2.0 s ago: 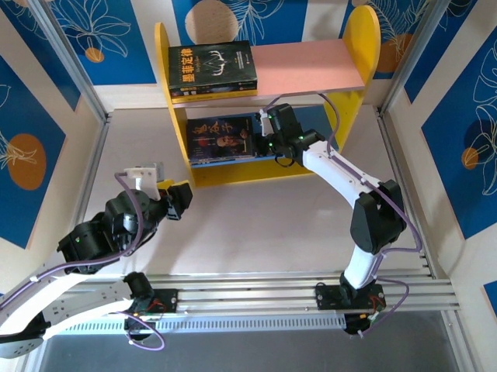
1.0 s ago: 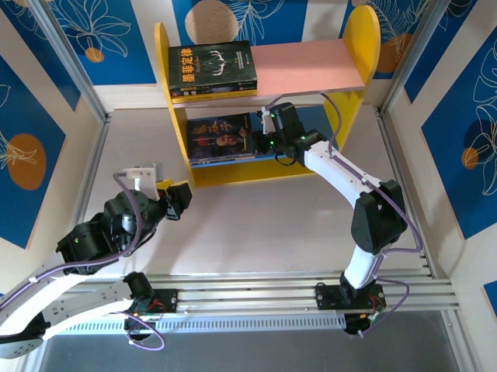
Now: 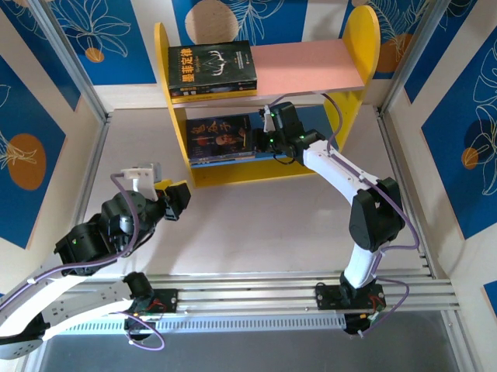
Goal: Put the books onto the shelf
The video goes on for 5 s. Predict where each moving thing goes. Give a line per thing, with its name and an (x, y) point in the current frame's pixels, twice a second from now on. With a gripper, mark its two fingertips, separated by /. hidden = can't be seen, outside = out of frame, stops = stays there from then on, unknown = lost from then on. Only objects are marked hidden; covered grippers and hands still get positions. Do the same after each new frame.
robot's left gripper: (172, 181)/(187, 182) (172, 181)/(186, 182) (171, 182)/(186, 183) (171, 182)/(186, 183) (171, 182)/(186, 183) (171, 182)/(186, 183) (171, 182)/(186, 183) (173, 183)/(190, 185) (175, 183)/(200, 186) (165, 173)/(198, 175) (141, 175)/(172, 174)
robot's right gripper: (246, 141)/(253, 141) (245, 140)/(253, 141) (246, 140)/(253, 141) (246, 141)/(253, 142) (246, 141)/(252, 142) (245, 139)/(252, 141) (246, 140)/(252, 141) (246, 140)/(253, 142) (262, 145)/(275, 146) (291, 163)/(316, 164) (320, 171)/(346, 178)

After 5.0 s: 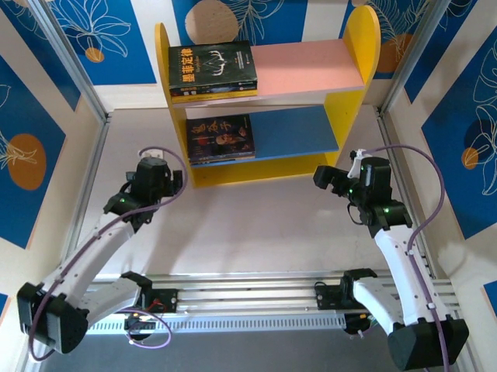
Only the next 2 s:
robot's left gripper: (141, 174)/(173, 173) (134, 183)/(163, 181) (144, 181)/(171, 181) stops
robot's right gripper: (320, 171)/(346, 178) (324, 177)/(351, 180) (327, 175)/(354, 177) (321, 175)/(345, 176) (312, 174)/(336, 173)

